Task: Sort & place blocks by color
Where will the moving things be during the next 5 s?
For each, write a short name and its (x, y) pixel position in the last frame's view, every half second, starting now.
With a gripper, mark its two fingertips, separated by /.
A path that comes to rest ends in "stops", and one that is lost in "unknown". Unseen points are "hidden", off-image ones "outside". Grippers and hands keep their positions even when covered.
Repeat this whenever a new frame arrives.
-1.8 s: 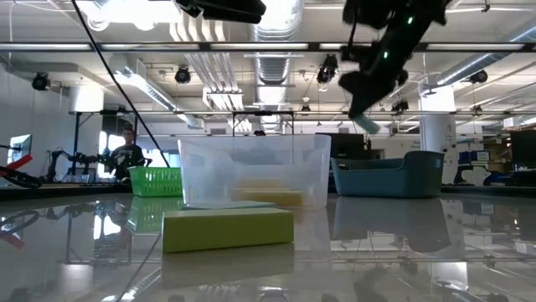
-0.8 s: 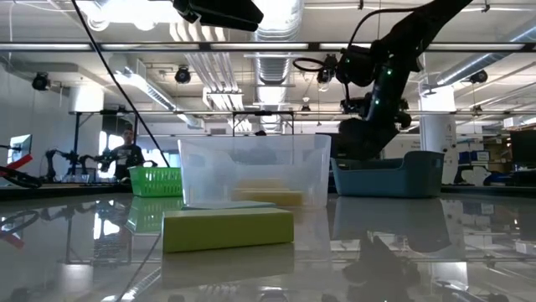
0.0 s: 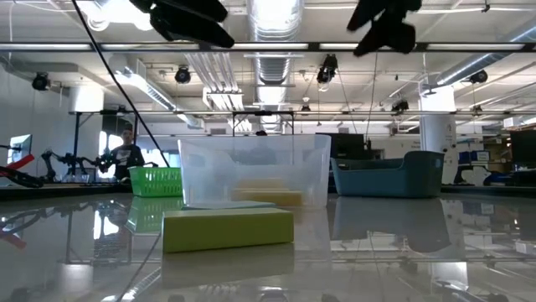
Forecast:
light blue block: (229, 211) (229, 211) (229, 211) (229, 211) (229, 211) (235, 176) hidden hidden hidden hidden hidden
robot's left gripper: (231, 42)/(226, 18) (214, 14)/outside outside outside outside outside outside outside outside (206, 2)/outside (246, 112)/(245, 87)
robot's right gripper: (351, 36)/(357, 57) outside (316, 32)/(288, 47) (271, 132)/(244, 133) (269, 216)/(241, 207) (258, 208)/(245, 204) (326, 60)/(316, 67) (358, 119)/(361, 119) (376, 161)/(383, 161) (355, 111)/(363, 116) (365, 41)/(367, 49)

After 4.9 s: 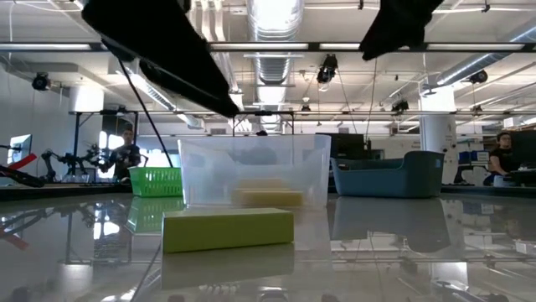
green block: (228, 229) (228, 229) (228, 229) (213, 225) (188, 45) hidden hidden hidden hidden hidden hidden
robot's left gripper: (231, 108)/(223, 88) (240, 147)/(242, 124) (219, 224)/(213, 235) (201, 226)/(196, 232) (186, 55)/(181, 47) (172, 112)/(175, 113) (150, 150)/(155, 152) (154, 149)/(164, 153) (177, 115)/(186, 114) (177, 94)/(185, 91) (180, 98)/(189, 95)
robot's right gripper: (362, 53)/(366, 60) (368, 23)/(368, 30) (366, 27)/(365, 32) (366, 29)/(366, 33) (366, 30)/(366, 34) (363, 26)/(363, 31) (359, 20)/(359, 26) (364, 17)/(364, 24) (509, 77)/(503, 85) outside outside

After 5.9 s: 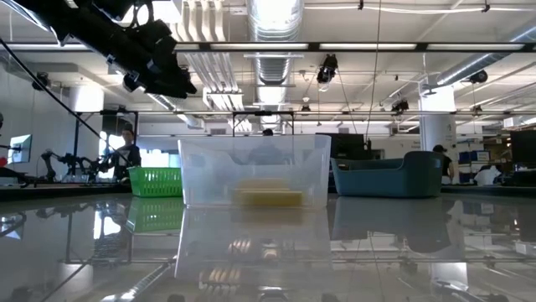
green block: hidden hidden hidden hidden (318, 0) (317, 2) (317, 3) (266, 47) (191, 112) hidden hidden
robot's left gripper: (185, 94)/(193, 90) (214, 23)/(216, 7) outside outside outside outside (326, 1)/outside (301, 50)/(307, 42) (158, 146)/(164, 149) (147, 156)/(158, 160) (167, 126)/(174, 126)
robot's right gripper: outside (405, 9)/(398, 18) outside outside outside outside outside outside/(331, 10) (340, 11)/(347, 32) (340, 12)/(348, 34) (351, 48)/(355, 58)

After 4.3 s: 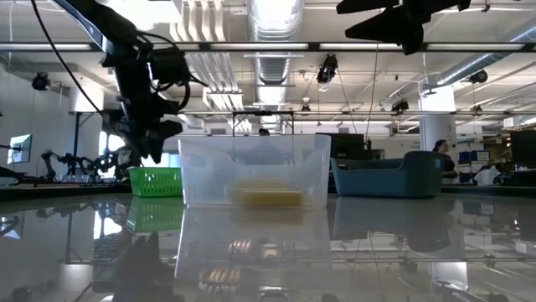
robot's left gripper: (146, 155)/(156, 159) (156, 145)/(166, 147) (172, 83)/(168, 78) (141, 67)/(140, 65) (122, 61)/(122, 61) (123, 73)/(123, 73) (125, 77)/(125, 77) (126, 85)/(126, 85) (126, 88)/(126, 88) (126, 92)/(126, 92) (127, 98)/(127, 98)
robot's right gripper: (340, 12)/(347, 33) (344, 32)/(350, 47) (370, 40)/(368, 50) (406, 43)/(403, 51) (418, 36)/(415, 41) (429, 29)/(427, 32) (427, 47)/(426, 49) (425, 59)/(423, 61) stops

